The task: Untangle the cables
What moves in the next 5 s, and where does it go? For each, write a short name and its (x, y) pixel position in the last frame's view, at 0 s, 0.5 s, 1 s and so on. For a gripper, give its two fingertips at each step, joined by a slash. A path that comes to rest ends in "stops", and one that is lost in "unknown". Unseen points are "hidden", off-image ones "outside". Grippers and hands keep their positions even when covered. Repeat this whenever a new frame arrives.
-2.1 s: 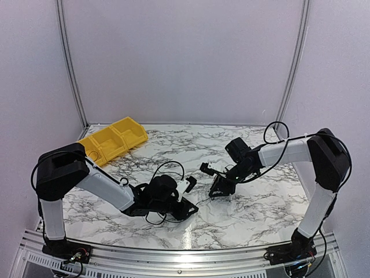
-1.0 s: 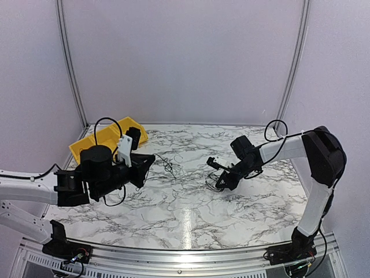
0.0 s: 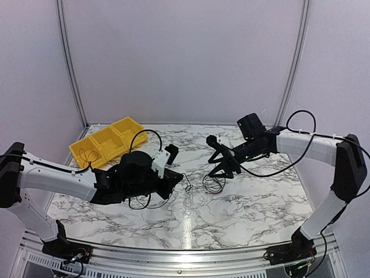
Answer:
long black cable: (166, 193) (165, 186) (164, 177) (164, 166) (133, 161) (139, 172) (166, 191) (169, 187) (168, 185) (168, 182) (169, 181)
curly black cable: (214, 183) (214, 183) (208, 183) (193, 184) (190, 184) stops
red cable: (214, 187) (214, 187) (207, 188) (192, 189) (189, 189) stops
thin white cable: (196, 186) (195, 178) (195, 165) (195, 147) (152, 128) (163, 148) (197, 176) (198, 171) (197, 168) (193, 162) (193, 160)
robot's left gripper: (182, 177)/(182, 177) (185, 173)/(185, 173) (164, 135)/(164, 135) (162, 130)/(162, 130) (109, 69)/(109, 69) (159, 122)/(159, 122) (194, 160)/(194, 160) (200, 147)/(200, 147) (200, 143)/(200, 143) (197, 136)/(197, 136) (194, 132)/(194, 132)
robot's right gripper: (209, 176)/(209, 163) (196, 183)/(196, 182) (213, 173)/(213, 173) (221, 170)/(221, 170) (229, 172)/(229, 172) (224, 168)/(228, 163) (214, 164)/(216, 156) (202, 167)/(202, 159) (190, 172)/(188, 166) (188, 169)/(188, 169) (195, 168)/(194, 164)

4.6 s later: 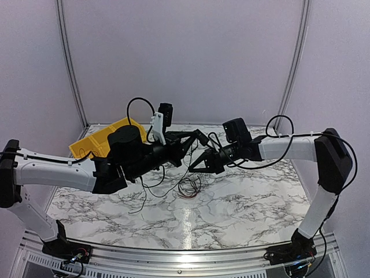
long black cable: (169, 182) (169, 181) (168, 179) (168, 178) (165, 162) (167, 159) (172, 168) (176, 172) (177, 173) (176, 170) (175, 162)
thin white cable: (193, 162) (193, 160) (193, 159) (192, 158) (184, 146) (184, 143) (190, 152) (192, 160) (191, 161) (191, 159) (196, 153)
robot's left gripper: (196, 135)/(196, 135) (194, 132)/(194, 132) (194, 132)/(194, 132) (195, 133)/(195, 133) (164, 100)/(164, 100) (167, 105)/(167, 105) (181, 121)/(181, 121) (188, 126)/(188, 126) (188, 124)/(188, 124) (188, 124)/(188, 124) (175, 108)/(175, 108)
robot's right gripper: (190, 170)/(190, 169) (195, 166)/(192, 161) (188, 163)/(186, 160) (185, 157)/(185, 156) (198, 165)/(198, 165) (204, 173)/(207, 172) (208, 141)/(211, 132) (196, 154)/(194, 141) (198, 171)/(191, 158) (187, 179)/(187, 179) (201, 179)/(201, 178)

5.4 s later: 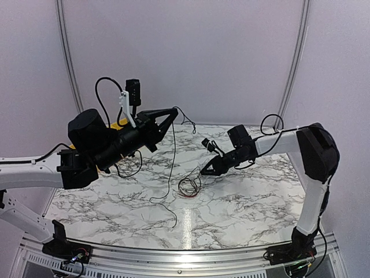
long black cable: (173, 162) (182, 177) (183, 184) (181, 187) (175, 204) (178, 215) stops
thin white cable: (198, 151) (209, 164) (212, 170) (211, 172) (209, 171) (207, 169) (207, 167) (207, 167) (206, 168) (205, 172) (205, 172)
robot's left gripper: (177, 113)/(177, 113) (194, 141)/(194, 141) (199, 148)/(199, 148) (194, 145)/(194, 145) (195, 170)/(195, 170) (193, 176)/(202, 183) (186, 152)/(198, 157) (200, 152)/(206, 155) (192, 155)/(192, 155) (178, 153)/(192, 154) (185, 167)/(194, 171)
robot's right gripper: (202, 173)/(204, 170) (207, 139)/(208, 131) (207, 155)/(210, 145) (224, 165)/(230, 151) (222, 164)/(227, 147) (216, 167)/(220, 150) (212, 165)/(216, 148) (211, 167)/(215, 151) (215, 166)/(220, 151) (233, 178)/(237, 167) (225, 198)/(225, 186)

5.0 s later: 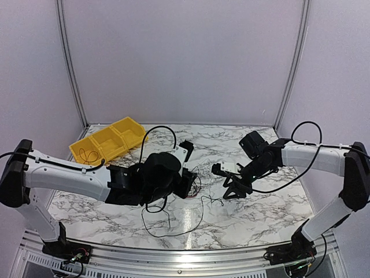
long black cable: (179, 217) (179, 217) (179, 217) (179, 217) (179, 216) (181, 210) (178, 207) (164, 197) (136, 154) (105, 107) (97, 100)
robot's left gripper: (187, 171)/(195, 174) (191, 202)/(202, 208) (199, 201)/(206, 204) (202, 200)/(203, 201) (203, 200)/(203, 200) (195, 202)/(195, 202) (199, 182)/(199, 182) (171, 174)/(171, 174) (127, 111)/(127, 111) (89, 51)/(89, 51) (98, 67)/(98, 67)
robot's right gripper: (224, 198)/(225, 186) (222, 201)/(222, 191) (221, 204)/(221, 198) (219, 203)/(219, 198) (218, 200)/(218, 200) (230, 174)/(230, 174) (243, 161)/(243, 161) (254, 156)/(255, 155) stops

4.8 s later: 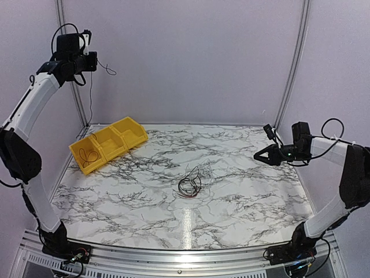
long black cable: (94, 98) (103, 102) (115, 110) (115, 127) (112, 138) (110, 142) stops
robot's left gripper: (93, 59)/(93, 59) (98, 59)/(98, 59) (115, 70)/(115, 70) (108, 106)/(108, 106) (94, 120)/(94, 120) (102, 134)/(102, 134) (108, 143)/(108, 143) (98, 140)/(115, 141) (92, 125)/(112, 125) (84, 105)/(106, 102) (162, 153)/(172, 158)
robot's right gripper: (254, 157)/(255, 156) (254, 158)/(255, 156) (254, 159)/(256, 157) (254, 161)/(255, 160) (245, 169)/(246, 167) (245, 170)/(246, 168) (245, 170)/(246, 168) (245, 170)/(246, 168) (246, 166)/(247, 164) (254, 140)/(264, 126) (241, 151)/(246, 139)

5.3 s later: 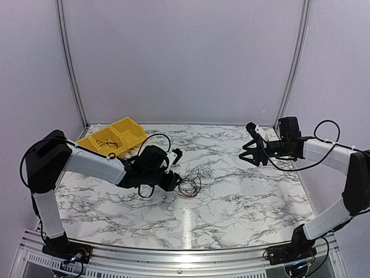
curly black cable: (190, 184) (190, 184) (190, 184) (190, 184) (190, 183) (189, 179) (188, 173) (186, 173) (182, 158) (156, 120) (130, 97)
red cable: (189, 189) (189, 189) (189, 189) (189, 189) (189, 189) (190, 188) (191, 187) (192, 186) (195, 184) (198, 184) (199, 183)
thin white cable: (205, 172) (205, 172) (205, 172) (205, 172) (205, 172) (205, 173) (205, 176) (207, 179) (211, 181) (213, 180) (214, 180)
robot's left gripper: (172, 175)/(181, 181) (185, 171)/(190, 174) (183, 173)/(189, 177) (190, 171)/(193, 173) (188, 175)/(190, 177) (186, 175)/(186, 175) (185, 162)/(185, 162) (180, 166)/(180, 166) (167, 144)/(167, 144) (116, 53)/(116, 53) (129, 88)/(129, 88)
robot's right gripper: (239, 156)/(243, 148) (239, 157)/(242, 148) (239, 156)/(243, 147) (239, 156)/(243, 147) (238, 157)/(242, 148) (232, 159)/(235, 150) (203, 172)/(206, 160) (194, 177)/(199, 169) (196, 177)/(197, 176) (200, 172)/(203, 169) (208, 164)/(212, 157)

